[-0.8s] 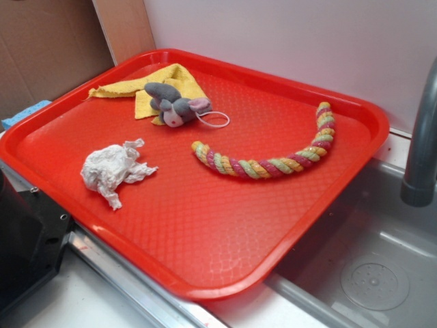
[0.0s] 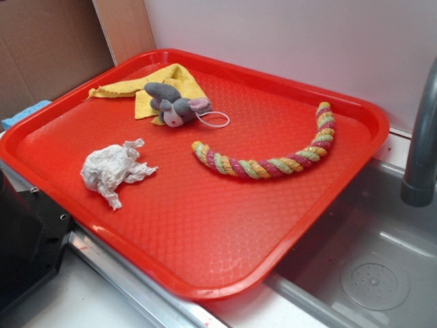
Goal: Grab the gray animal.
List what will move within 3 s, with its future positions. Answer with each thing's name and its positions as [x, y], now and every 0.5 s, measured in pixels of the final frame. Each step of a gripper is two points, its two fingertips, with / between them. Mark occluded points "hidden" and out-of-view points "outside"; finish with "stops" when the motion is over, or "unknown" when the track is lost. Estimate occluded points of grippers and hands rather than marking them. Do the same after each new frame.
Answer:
gray plush animal: [175, 107] [175, 107] [176, 107] [178, 107] [179, 108] [173, 97] [155, 66]
robot's right gripper: outside [49, 21]/outside [109, 60]/[162, 37] [136, 95]/[183, 78] [154, 116]/[195, 103] [162, 117]/[189, 108] [149, 70]/[180, 69]

